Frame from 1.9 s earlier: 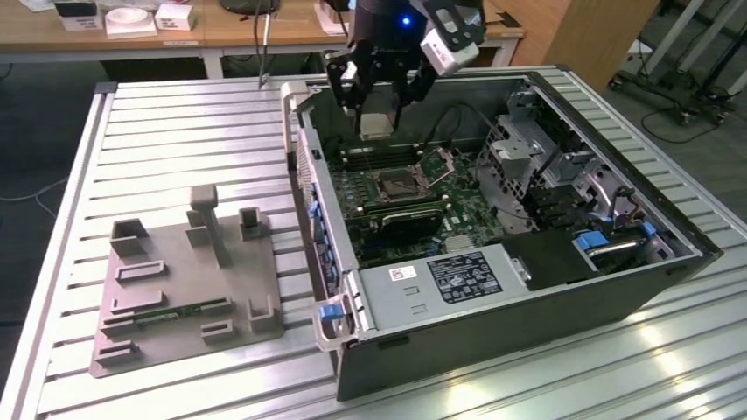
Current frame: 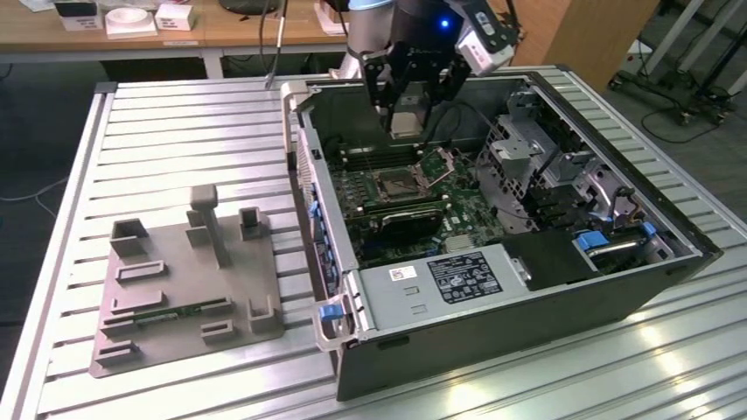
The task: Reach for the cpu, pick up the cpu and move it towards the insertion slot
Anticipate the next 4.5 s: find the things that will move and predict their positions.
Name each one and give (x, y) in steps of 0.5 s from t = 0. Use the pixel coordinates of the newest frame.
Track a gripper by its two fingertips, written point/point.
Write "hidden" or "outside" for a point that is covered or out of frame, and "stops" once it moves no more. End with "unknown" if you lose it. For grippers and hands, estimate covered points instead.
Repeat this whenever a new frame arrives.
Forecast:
square silver cpu: (405, 125) (408, 123) (412, 122) (415, 120) (418, 117) (418, 113) (417, 108) (416, 105) (415, 102) (413, 99)
gripper: (420, 125)/(389, 128) (423, 125)/(392, 128) (427, 125)/(397, 127) (430, 122)/(400, 124) (432, 119)/(403, 121) (432, 115)/(403, 117) (431, 111)/(402, 112) (430, 107)/(401, 109) (429, 104)/(401, 106) (427, 101)/(399, 102)

